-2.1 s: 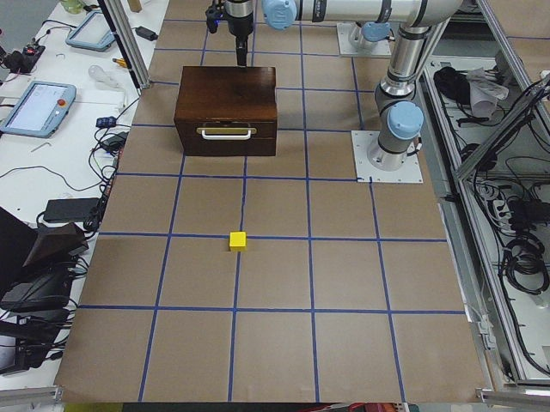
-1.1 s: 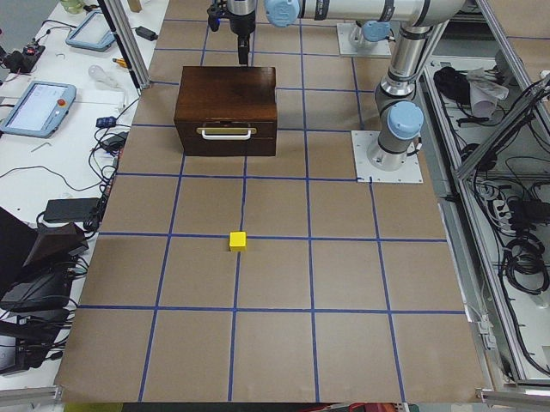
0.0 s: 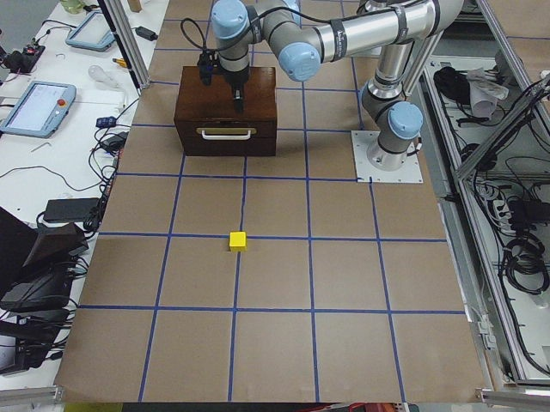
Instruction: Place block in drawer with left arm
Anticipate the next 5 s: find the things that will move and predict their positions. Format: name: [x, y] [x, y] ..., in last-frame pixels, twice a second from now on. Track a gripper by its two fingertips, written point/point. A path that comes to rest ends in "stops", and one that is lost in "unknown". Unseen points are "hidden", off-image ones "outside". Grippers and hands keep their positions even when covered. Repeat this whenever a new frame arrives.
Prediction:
robot's left gripper: [240, 113]/[239, 89] [233, 137]/[234, 112] [228, 152]/[230, 128] [229, 157]/[230, 132] [229, 158]/[229, 134] [229, 159]/[229, 135] [227, 158]/[228, 134] [226, 159]/[228, 136] stops

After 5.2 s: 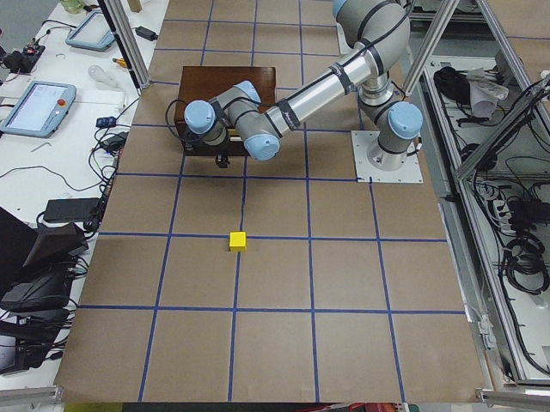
wooden drawer with white handle: [226, 117] [226, 119] [226, 122] [226, 125] [226, 128] [226, 131] [226, 134] [225, 137] [225, 139] stops
robot's left gripper: [228, 163]/[228, 139] [228, 166]/[229, 142] [229, 170]/[229, 146] [231, 174]/[229, 150] [231, 178]/[230, 154] [231, 181]/[230, 157] [231, 184]/[230, 160] [232, 188]/[231, 163] [232, 189]/[231, 164] stops

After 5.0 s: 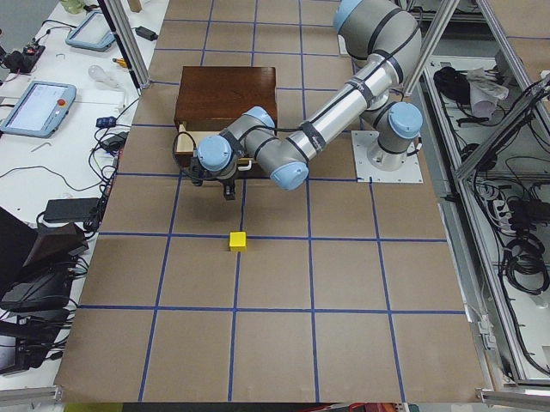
robot's left gripper: [232, 193]/[231, 167] [227, 197]/[228, 172] [220, 216]/[234, 193] [216, 228]/[240, 213] [220, 232]/[247, 225] [225, 236]/[251, 231] [227, 240]/[253, 235] [229, 243]/[254, 239] [228, 243]/[253, 239] [232, 244]/[249, 241] [233, 244]/[248, 242]

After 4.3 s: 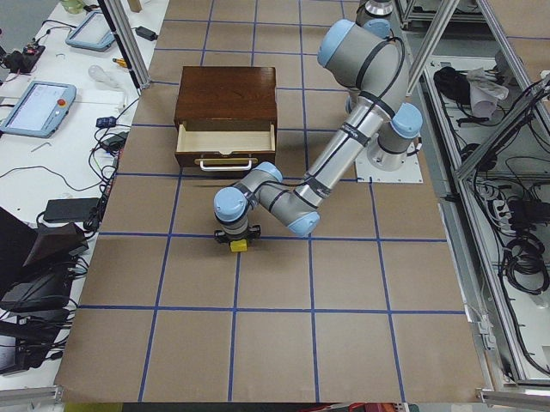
yellow block: [238, 242] [236, 241] [235, 240] [233, 239] [227, 199] [220, 158] [217, 137] [219, 137] [221, 137] [222, 140] [223, 143]
robot's left gripper: [230, 244]/[251, 241] [233, 244]/[248, 242] [233, 244]/[248, 242] [226, 240]/[242, 238] [212, 199]/[229, 198] [209, 153]/[225, 152] [212, 136]/[227, 135] [215, 137]/[230, 136] [217, 140]/[231, 138] stops

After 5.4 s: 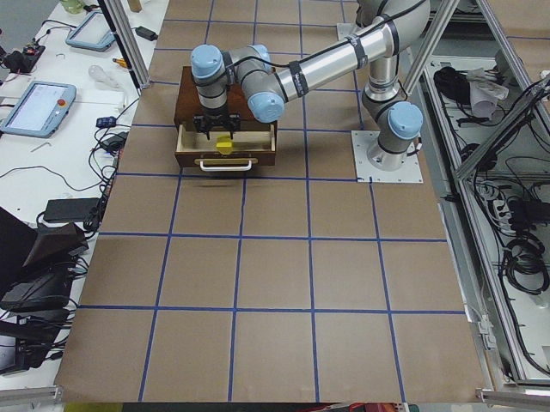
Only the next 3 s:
robot's left gripper: [211, 139]/[232, 138] [205, 119]/[227, 115] [218, 90]/[236, 80] [226, 78]/[238, 64] [232, 70]/[239, 54] [236, 70]/[239, 53] [238, 71]/[241, 54]

